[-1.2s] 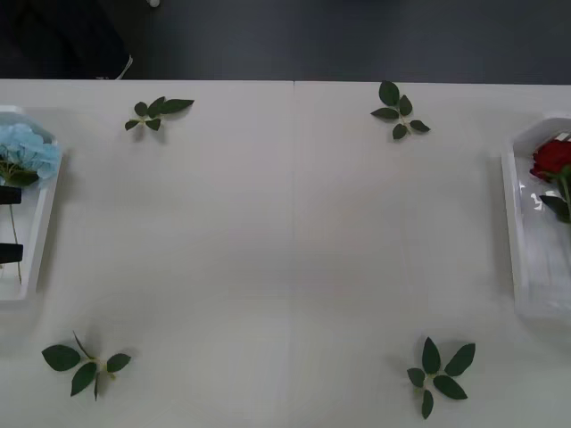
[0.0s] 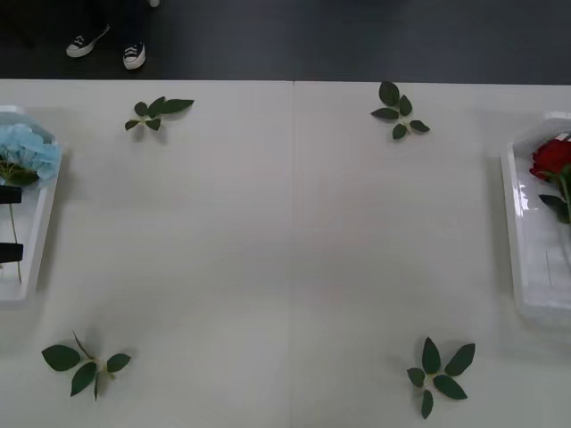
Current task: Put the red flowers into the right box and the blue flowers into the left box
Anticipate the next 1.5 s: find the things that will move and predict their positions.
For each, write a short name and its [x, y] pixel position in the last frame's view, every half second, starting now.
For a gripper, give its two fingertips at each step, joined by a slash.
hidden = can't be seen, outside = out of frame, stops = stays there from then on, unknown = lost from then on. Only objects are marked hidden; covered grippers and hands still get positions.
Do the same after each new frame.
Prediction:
robot's right gripper: outside [436, 149]/[461, 130] [384, 191]/[393, 154] [361, 204]/[367, 164]

